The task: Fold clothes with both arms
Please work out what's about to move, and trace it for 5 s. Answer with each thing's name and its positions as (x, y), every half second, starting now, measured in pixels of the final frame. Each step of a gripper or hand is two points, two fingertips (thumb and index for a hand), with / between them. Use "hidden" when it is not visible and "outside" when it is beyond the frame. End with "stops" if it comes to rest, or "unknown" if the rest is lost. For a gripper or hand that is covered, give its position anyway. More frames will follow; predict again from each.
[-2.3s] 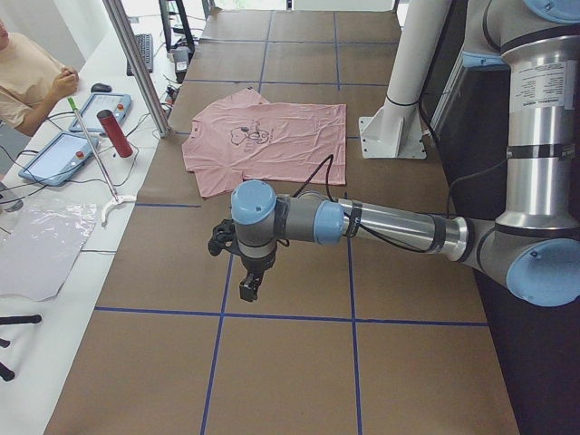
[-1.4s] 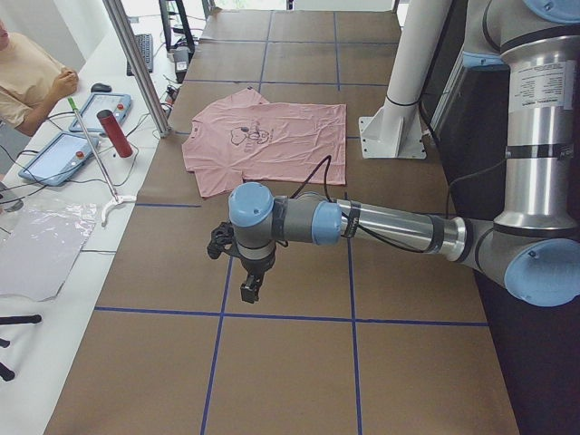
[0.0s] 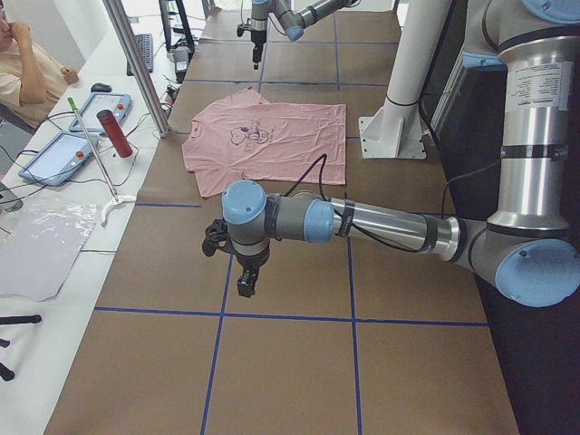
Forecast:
hand on the left: (11, 26)/(11, 24) (51, 58)/(58, 60) (66, 70)/(75, 73) stops
robot's left gripper: (251, 292)/(262, 261) (251, 290)/(262, 260) (251, 289)/(263, 259) (251, 290)/(263, 260) (252, 290)/(263, 260) (253, 289)/(265, 259) (255, 288)/(266, 258) (254, 289)/(266, 259) (253, 287)/(265, 257) (244, 253)/(257, 226) (236, 207)/(243, 183)
robot's right gripper: (257, 72)/(260, 64) (245, 88)/(250, 82) (245, 90)/(249, 84) (246, 92)/(250, 86) (247, 92)/(250, 88) (247, 89)/(247, 89) (245, 93)/(245, 92) (237, 108)/(238, 108) (227, 113)/(230, 112) (231, 107)/(239, 103) (262, 84)/(270, 81)

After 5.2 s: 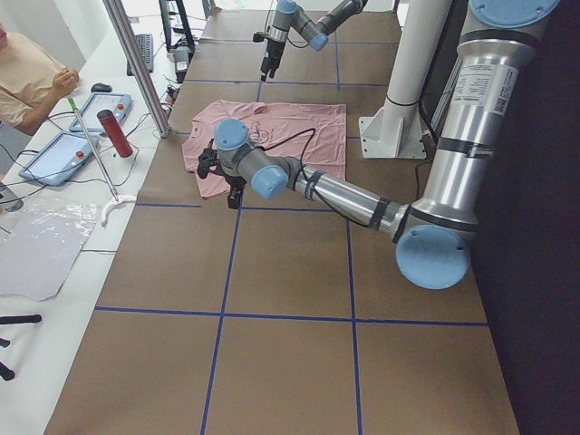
robot's left gripper: (228, 198)/(233, 177) (224, 195)/(228, 177) (217, 195)/(221, 178) (200, 195)/(205, 180) (199, 198)/(204, 184) (201, 199)/(205, 187) (201, 200)/(205, 188) (202, 196)/(203, 193) (203, 179)/(204, 179) (217, 155)/(217, 155) (209, 155)/(209, 155)

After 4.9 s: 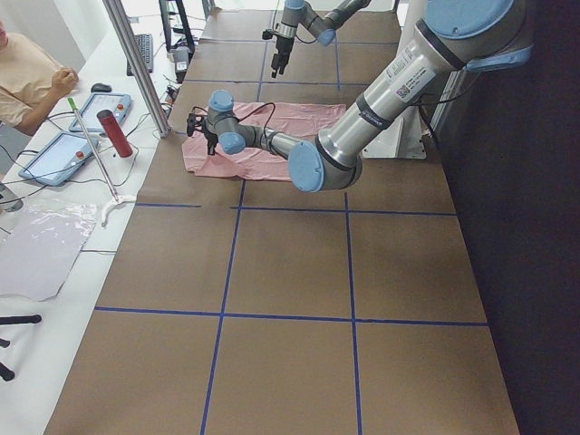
robot's left gripper: (211, 153)/(211, 153) (208, 159)/(209, 157) (222, 162)/(224, 150) (241, 165)/(243, 152) (243, 166)/(245, 152) (245, 167)/(247, 152) (246, 167)/(248, 152) (247, 167)/(249, 153) (248, 167)/(250, 152) (277, 161)/(275, 146) (330, 170)/(325, 157)
robot's right gripper: (274, 79)/(281, 76) (275, 82)/(281, 78) (287, 94)/(293, 90) (320, 114)/(326, 109) (332, 111)/(337, 106) (339, 110)/(345, 104) (342, 109)/(348, 103) (344, 106)/(345, 104) (345, 103)/(345, 103) (346, 98)/(347, 97) (347, 97)/(347, 97)

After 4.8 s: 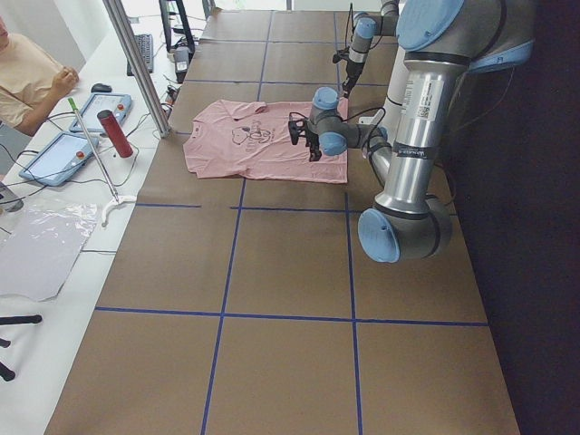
pink T-shirt: (266, 141) (266, 141) (266, 141) (266, 141) (266, 141) (274, 138) (275, 136) (267, 136) (259, 136) (253, 135) (250, 135)
robot's left gripper: (307, 160)/(304, 147) (342, 179)/(337, 167) (349, 184)/(344, 174) (349, 187)/(344, 177) (346, 182)/(346, 181) (353, 169)/(353, 169) (365, 153)/(364, 153) (324, 149)/(324, 149) (278, 144)/(278, 143) (258, 138)/(258, 138) (249, 140)/(249, 140)
robot's right gripper: (347, 97)/(347, 97) (347, 97)/(347, 97) (346, 97)/(347, 97) (346, 97)/(346, 97) (346, 97)/(346, 97) (351, 95)/(351, 95) (353, 84)/(353, 83) (325, 80)/(325, 80) (292, 77)/(292, 77) (270, 71)/(270, 71) (257, 66)/(257, 66)

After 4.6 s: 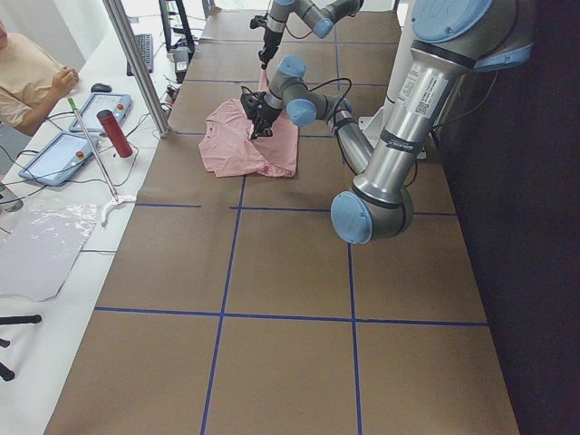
robot's left gripper: (255, 138)/(255, 138) (249, 140)/(249, 139) (237, 142)/(237, 142) (224, 151)/(224, 151) (219, 160)/(219, 160) (215, 164)/(215, 164) (214, 168)/(214, 167) (214, 169)/(214, 166) (217, 170)/(216, 166) (220, 161)/(219, 155) (224, 158)/(222, 140)
robot's right gripper: (265, 70)/(265, 70) (256, 64)/(256, 64) (244, 68)/(245, 68) (237, 78)/(237, 78) (237, 89)/(238, 89) (239, 94)/(239, 94) (238, 96)/(239, 95) (235, 95)/(235, 95) (225, 87)/(231, 82) (245, 80)/(257, 74) (275, 92)/(285, 86)

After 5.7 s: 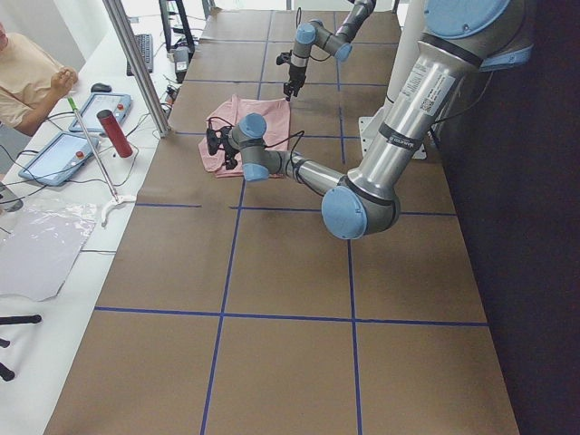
pink T-shirt: (246, 138) (246, 138) (246, 138) (246, 138) (246, 138) (246, 138) (246, 138) (246, 138) (248, 137) (265, 129) (278, 122)
robot's right gripper: (289, 102)/(296, 97) (290, 104)/(296, 100) (291, 102)/(291, 102) (291, 97)/(291, 97) (306, 89)/(306, 89) (304, 92)/(305, 92) (286, 99)/(293, 95) (284, 102)/(291, 98) (285, 103)/(289, 100) (293, 98)/(293, 98) (336, 89)/(337, 89)

